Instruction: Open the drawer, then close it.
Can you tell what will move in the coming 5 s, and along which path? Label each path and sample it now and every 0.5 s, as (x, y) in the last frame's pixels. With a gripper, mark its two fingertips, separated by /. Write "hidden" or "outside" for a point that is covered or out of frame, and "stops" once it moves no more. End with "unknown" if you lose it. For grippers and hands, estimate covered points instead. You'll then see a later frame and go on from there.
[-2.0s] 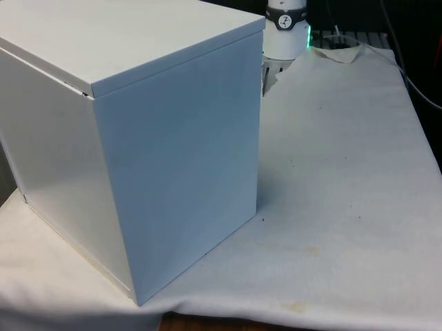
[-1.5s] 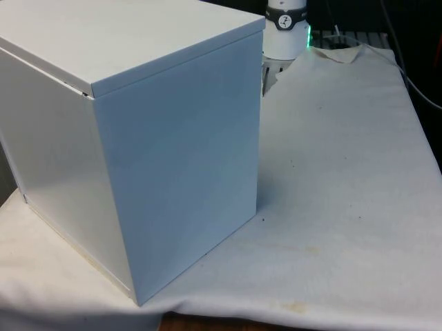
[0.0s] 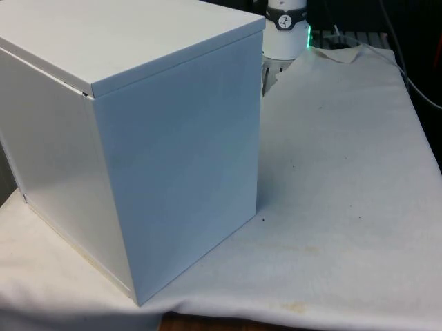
robot gripper: outside (249, 8)/(221, 1) (249, 9)/(221, 1) (247, 10)/(220, 2) (248, 9)/(220, 2) (251, 14)/(222, 5) (250, 16)/(221, 7) (244, 19)/(215, 9) (238, 20)/(209, 10) (229, 20)/(203, 12) (214, 19)/(202, 15)

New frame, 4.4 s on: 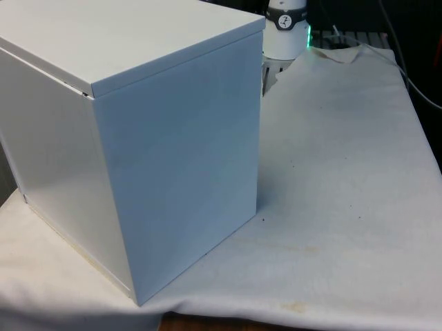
robot gripper: (233, 21)/(204, 11) (215, 19)/(202, 14) (207, 20)/(202, 18) (204, 21)/(199, 19) (203, 21)/(197, 18) (202, 20)/(197, 18) (203, 21)/(197, 19) (203, 21)/(198, 19) (203, 21)/(198, 19) (204, 21)/(199, 19) (207, 21)/(202, 19)

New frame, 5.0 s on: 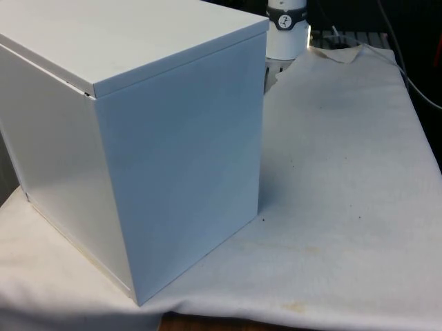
white drawer: hidden (157, 47) (169, 45) (183, 44) (195, 43) (205, 44) (213, 44) (219, 42) (226, 39) (230, 38) (230, 42)
robot gripper: (207, 21)/(202, 19) (215, 22)/(209, 20) (225, 23)/(220, 21) (237, 24)/(231, 22) (247, 25)/(242, 23) (256, 26)/(251, 24) (262, 25)/(257, 23) (269, 23)/(262, 21) (276, 21)/(268, 18) (284, 20)/(271, 16) (294, 21)/(265, 14)

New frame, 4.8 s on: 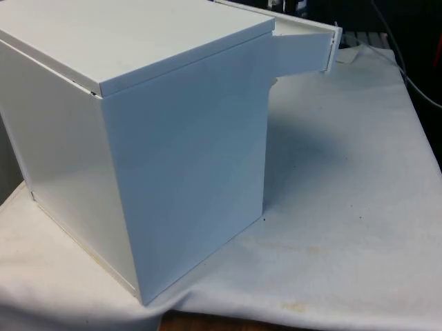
robot gripper: (293, 23)/(264, 16) (295, 19)/(265, 12) (300, 17)/(271, 9) (309, 12)/(279, 4) (319, 13)/(293, 3) (328, 16)/(303, 4) (325, 20)/(301, 6) (317, 19)/(293, 6) (307, 17)/(286, 5) (297, 14)/(278, 3) (287, 15)/(269, 5)

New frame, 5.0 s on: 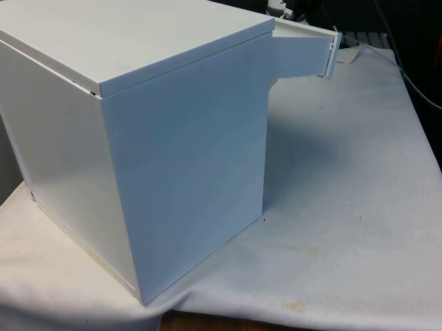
white drawer: (229, 47) (220, 45) (211, 43) (200, 42) (189, 41) (177, 41) (161, 43) (151, 44) hidden hidden hidden
robot gripper: (287, 15)/(269, 5) (280, 14)/(262, 7) (271, 17)/(251, 10) (261, 16)/(241, 9) (251, 15)/(230, 8) (241, 14)/(219, 7) (229, 13)/(207, 5) (220, 12)/(198, 4) (218, 11)/(196, 3) (222, 8)/(200, 2) (227, 3)/(205, 0)

